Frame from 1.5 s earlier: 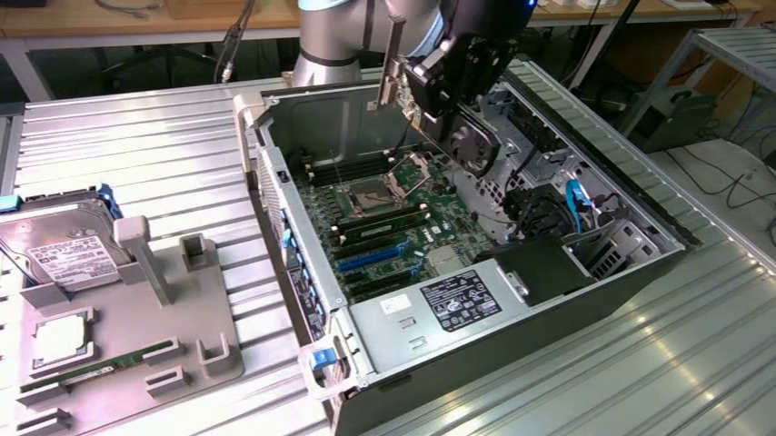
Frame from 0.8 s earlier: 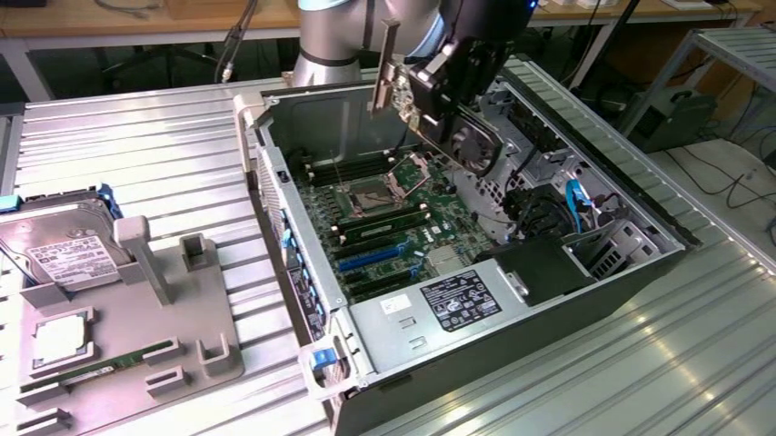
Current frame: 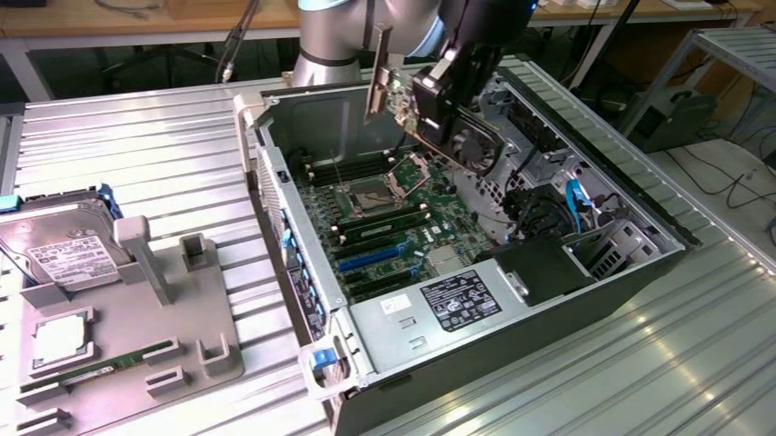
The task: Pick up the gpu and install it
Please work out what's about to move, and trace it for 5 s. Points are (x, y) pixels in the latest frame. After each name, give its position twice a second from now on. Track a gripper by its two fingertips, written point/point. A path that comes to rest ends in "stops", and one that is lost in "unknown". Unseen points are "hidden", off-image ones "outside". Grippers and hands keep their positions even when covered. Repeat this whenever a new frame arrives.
graphics card with metal bracket: (440, 119) (438, 119) (436, 119) (434, 120) (432, 121) (430, 121) (429, 122) (428, 123) stops

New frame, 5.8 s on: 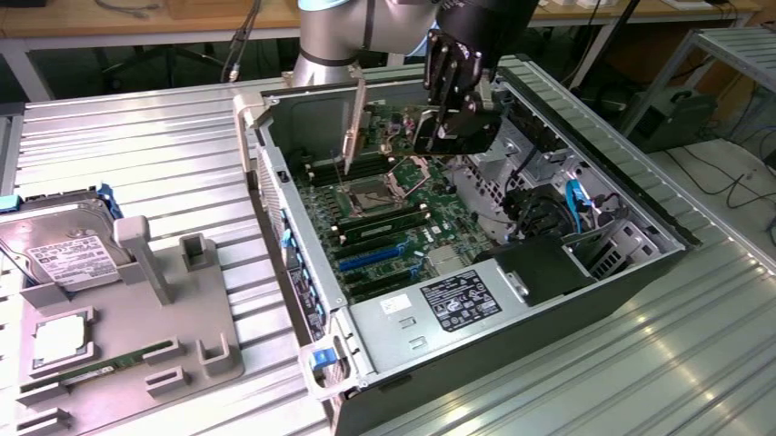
graphics card with metal bracket: (424, 130) (424, 131) (423, 133) (423, 135) (422, 136) (421, 138) (421, 139) (420, 140) (419, 141) (418, 143) (414, 148)
gripper: (431, 137)/(436, 148) (430, 137)/(436, 149) (430, 138)/(437, 150) (430, 139)/(438, 150) (429, 140)/(438, 151) (430, 140)/(439, 151) (428, 140)/(436, 151) (428, 141)/(436, 152) (431, 140)/(438, 151) (426, 146)/(434, 157) (422, 152)/(429, 163)

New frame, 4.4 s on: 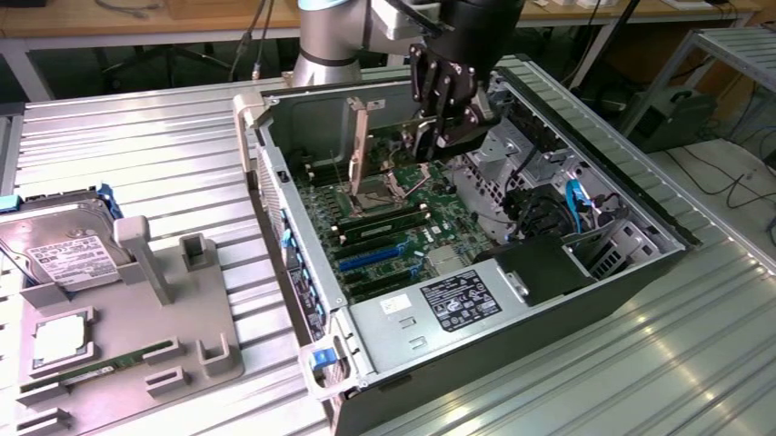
graphics card with metal bracket: (418, 142) (415, 147) (411, 151) (409, 153) (407, 155) (406, 157) (404, 159) (402, 160) stops
gripper: (427, 145)/(434, 156) (422, 151)/(430, 162) (421, 153)/(429, 164) (420, 155)/(428, 166) (419, 155)/(426, 166) (415, 156)/(422, 167) (413, 157)/(420, 169) (412, 159)/(419, 170) (411, 161)/(418, 172) stops

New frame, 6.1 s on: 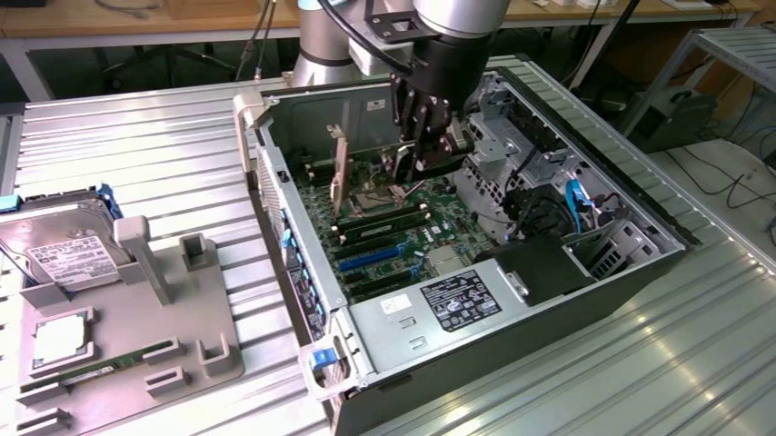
graphics card with metal bracket: (398, 167) (397, 169) (395, 171) (394, 173) (392, 175) (391, 178) (389, 182) (387, 187) (385, 194) (382, 201) (380, 207)
gripper: (408, 166)/(415, 177) (407, 168)/(414, 179) (406, 169)/(413, 180) (405, 172)/(411, 183) (403, 175)/(410, 186) (401, 177)/(408, 188) (398, 181)/(404, 192) (397, 186)/(403, 197) (390, 193)/(396, 205) (388, 201)/(394, 212) (390, 209)/(396, 220)

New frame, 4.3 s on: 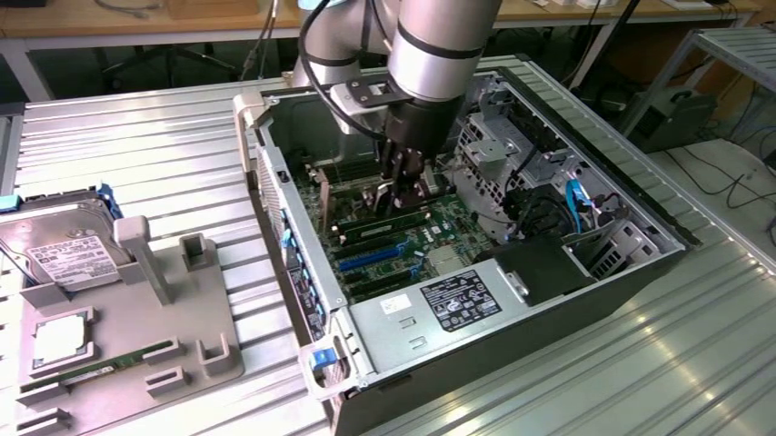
graphics card with metal bracket: (383, 199) (381, 205) (379, 210) (378, 214) (376, 217) (375, 221) (374, 225) (373, 228) stops
gripper: (388, 198)/(395, 209) (389, 206)/(395, 218) (387, 211)/(393, 222) (385, 216)/(391, 227) (384, 220)/(390, 231) (383, 223)/(390, 234) (381, 226)/(387, 237) (380, 230)/(387, 241) (380, 233)/(386, 244) stops

